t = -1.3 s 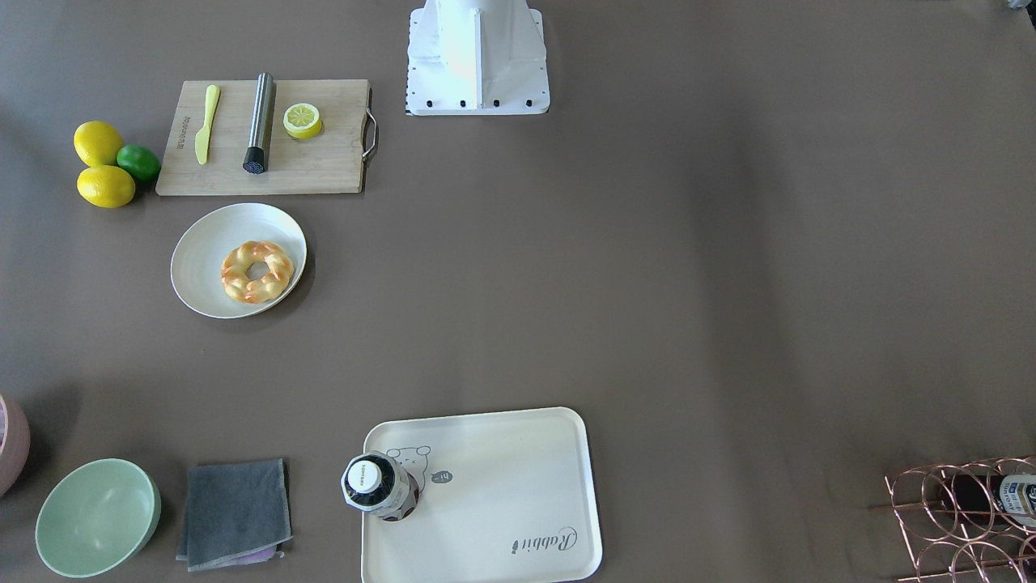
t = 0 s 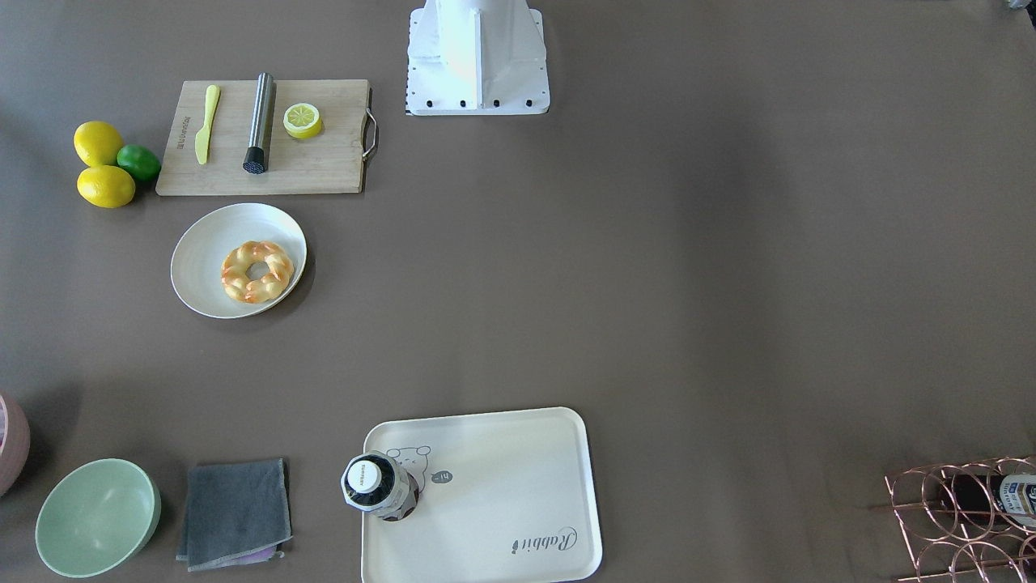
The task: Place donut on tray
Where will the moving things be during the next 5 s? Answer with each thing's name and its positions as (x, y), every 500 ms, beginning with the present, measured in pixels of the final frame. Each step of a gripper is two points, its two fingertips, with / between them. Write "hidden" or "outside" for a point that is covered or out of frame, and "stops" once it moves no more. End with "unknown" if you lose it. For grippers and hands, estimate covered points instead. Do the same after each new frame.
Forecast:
white plate: (238, 261) (238, 261) (238, 261) (238, 261) (238, 261) (238, 261) (238, 261) (240, 261) (243, 261) (250, 261) (261, 261)
golden braided donut: (257, 272) (257, 272) (257, 272) (257, 272) (257, 272) (257, 272) (257, 272) (259, 272) (261, 272) (268, 273) (279, 274)
robot's right gripper: outside outside outside outside (87, 251)/(21, 256) (184, 262)/(125, 267) (209, 259)/(152, 264) (211, 260)/(155, 266) (210, 267)/(169, 272) (196, 270)/(193, 271) (205, 266)/(203, 266)

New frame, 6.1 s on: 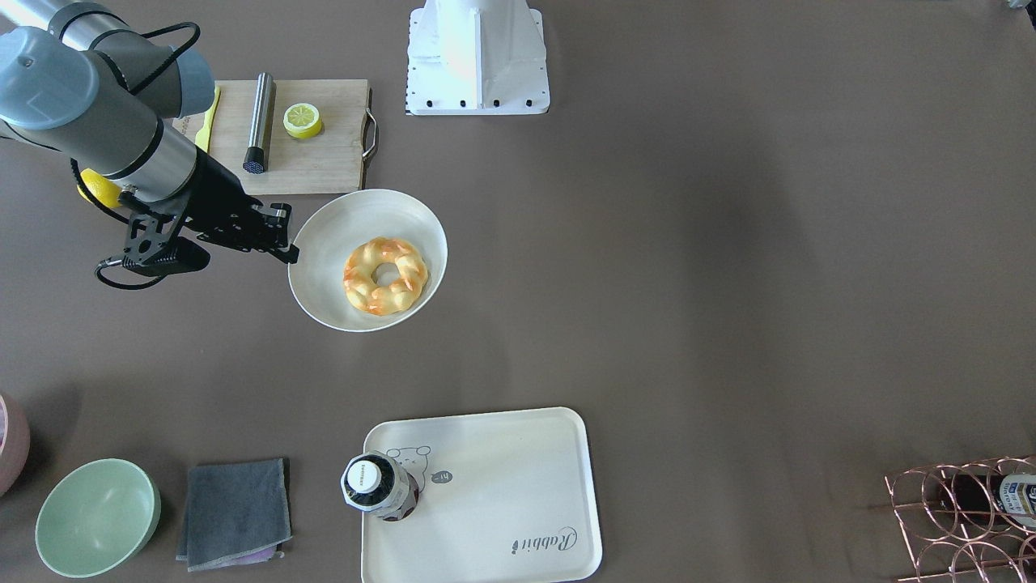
white plate: (367, 261) (405, 246) (443, 231) (478, 217) (482, 213) (487, 209) (485, 212) (483, 215) (485, 213) stops
golden braided donut: (385, 275) (421, 261) (457, 248) (491, 234) (496, 230) (502, 225) (499, 229) (496, 233) (497, 230) stops
robot's left gripper: outside/(998, 273) (872, 307)/(816, 296) (720, 265)/(665, 255) (619, 226)/(564, 216) (597, 210)/(543, 199) (586, 209)/(541, 199) (573, 210)/(540, 203) (559, 209)/(548, 207) (556, 209)/(554, 208) stops
robot's right gripper: (309, 256)/(308, 256) (372, 221)/(370, 221) (405, 206)/(404, 206) (406, 210)/(404, 210) (414, 205)/(413, 205) (415, 202)/(414, 202) (412, 204)/(410, 204) (406, 209)/(405, 209) (409, 208)/(408, 208) (427, 206)/(390, 207) (437, 196)/(370, 198)

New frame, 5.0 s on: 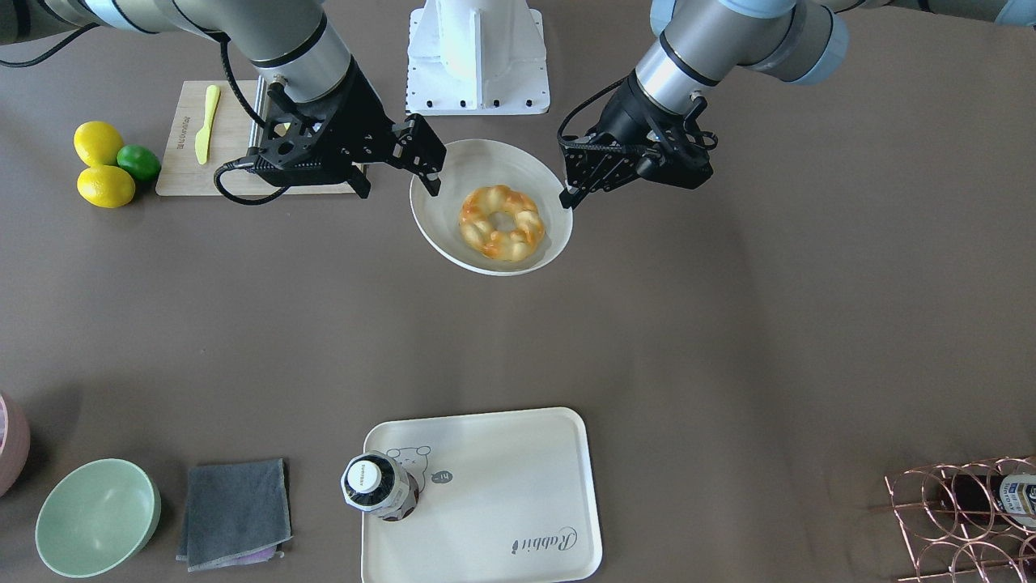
white plate: (490, 207) (492, 216) (562, 234) (633, 256) (637, 286) (641, 315) (616, 362) (580, 414) (555, 440) (530, 466) (521, 478)
golden braided donut: (502, 223) (503, 231) (571, 249) (641, 270) (645, 300) (649, 329) (627, 376) (593, 425) (568, 451) (543, 476) (534, 488)
robot's left gripper: (562, 212)/(560, 212) (566, 220)/(564, 220) (620, 235)/(618, 235) (719, 240)/(718, 240) (758, 248)/(757, 248) (733, 288)/(731, 288) (679, 350)/(678, 350) (616, 407)/(615, 408) (599, 425)/(598, 426) (584, 430)/(582, 431) (573, 438)/(572, 439)
robot's right gripper: (436, 195)/(369, 197) (423, 194)/(356, 196) (400, 208)/(334, 206) (369, 226)/(304, 222) (196, 288)/(124, 283) (34, 268)/outside outside outside outside outside outside

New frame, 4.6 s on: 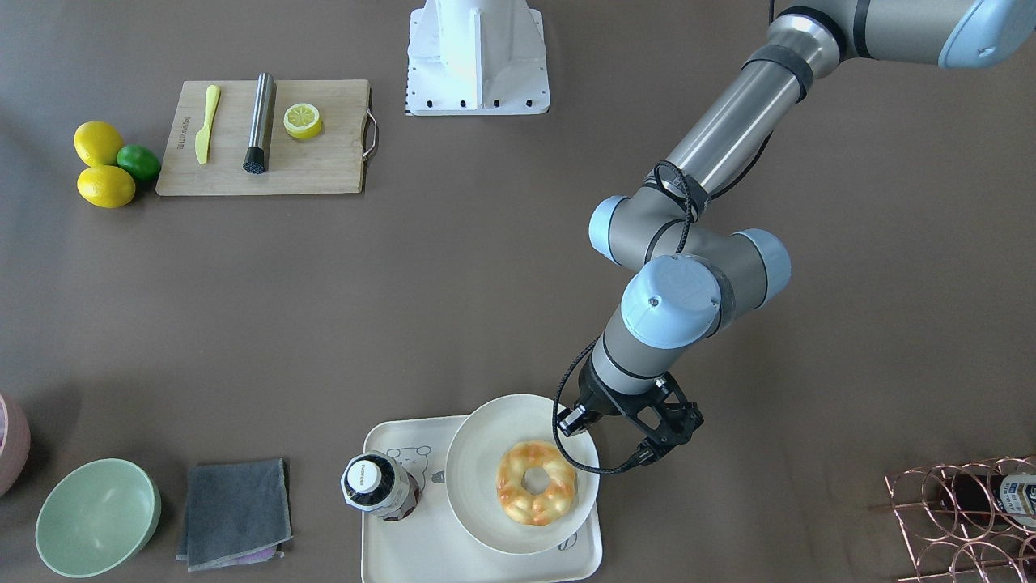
robot's left gripper: (581, 432)/(579, 433) (573, 439)/(571, 441) (576, 447)/(574, 448) (586, 441)/(554, 460) (589, 431)/(539, 459) (629, 385)/(578, 412) (771, 311)/(709, 328) (955, 285)/(883, 292) outside outside outside

